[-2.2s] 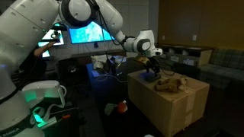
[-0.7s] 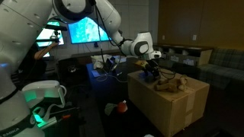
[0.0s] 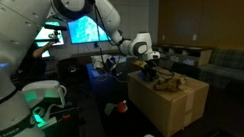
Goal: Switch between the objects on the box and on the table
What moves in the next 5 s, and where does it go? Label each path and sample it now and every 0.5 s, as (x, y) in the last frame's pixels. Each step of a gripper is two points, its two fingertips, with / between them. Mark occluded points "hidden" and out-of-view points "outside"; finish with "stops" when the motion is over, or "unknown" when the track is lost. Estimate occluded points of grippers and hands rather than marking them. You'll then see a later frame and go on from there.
grey rectangular block: (151, 78) (150, 76) (140, 75) (124, 79) (117, 90) (118, 103) (122, 114) (123, 116) stops
gripper: (152, 81)/(147, 78) (151, 79)/(146, 76) (141, 78)/(136, 75) (127, 82)/(123, 80) (117, 92)/(113, 89) (118, 106)/(115, 102) (122, 115)/(119, 111) (125, 115)/(120, 108) (126, 109)/(120, 102) (123, 106)/(118, 100) (121, 107)/(116, 101)

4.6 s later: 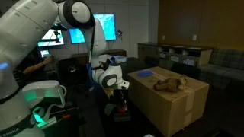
red plush radish with green leaves: (117, 108) (117, 108) (117, 108) (116, 108) (116, 107) (113, 101) (114, 89) (122, 75) (134, 66) (145, 67) (150, 70)
gripper: (122, 106)/(117, 100) (121, 108)/(116, 101) (122, 109)/(117, 103) (121, 108)/(119, 106) (120, 107)/(120, 106) (117, 100)/(117, 99) (117, 88)/(116, 86) (126, 71)/(125, 70) (138, 62)/(137, 62) (149, 65)/(148, 65) (158, 70)/(157, 70)

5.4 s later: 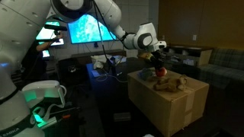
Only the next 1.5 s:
gripper: (161, 71)/(157, 70) (163, 67)/(155, 65) (152, 69)/(144, 65) (132, 77)/(127, 70)

